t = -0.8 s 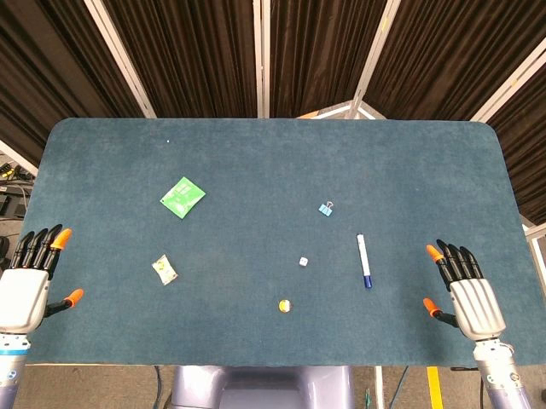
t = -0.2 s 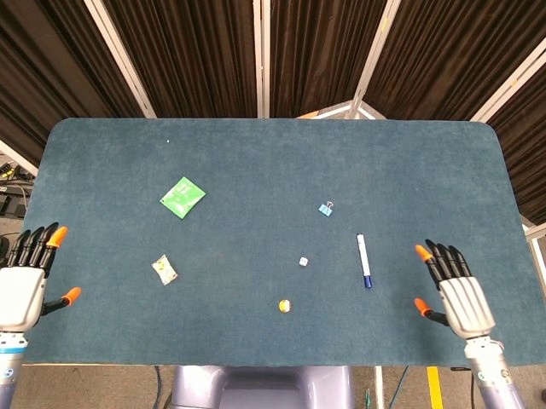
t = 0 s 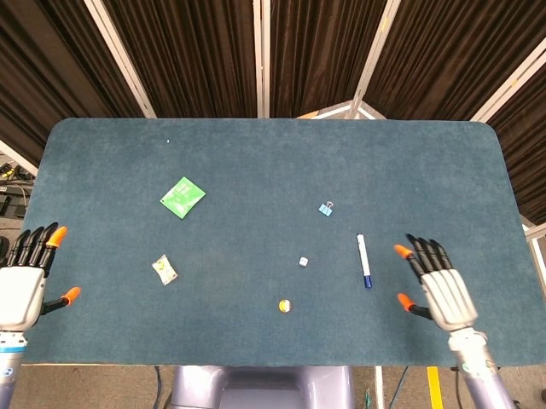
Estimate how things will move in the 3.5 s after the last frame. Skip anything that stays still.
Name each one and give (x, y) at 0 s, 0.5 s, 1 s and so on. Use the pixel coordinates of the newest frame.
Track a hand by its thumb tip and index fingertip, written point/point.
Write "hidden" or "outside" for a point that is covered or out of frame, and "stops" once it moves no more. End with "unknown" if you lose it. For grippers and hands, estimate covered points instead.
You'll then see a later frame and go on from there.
left robot hand: (78, 290)/(65, 228) (73, 289)/(58, 228) (70, 287)/(52, 225) (70, 286)/(52, 223) (71, 285)/(53, 223) stops
right robot hand: (399, 296)/(397, 247) (341, 281)/(336, 247) (311, 275)/(308, 248) (307, 271)/(305, 249) (304, 270)/(304, 252) (302, 267)/(302, 256) (298, 263)/(297, 253) (313, 258)/(309, 230)

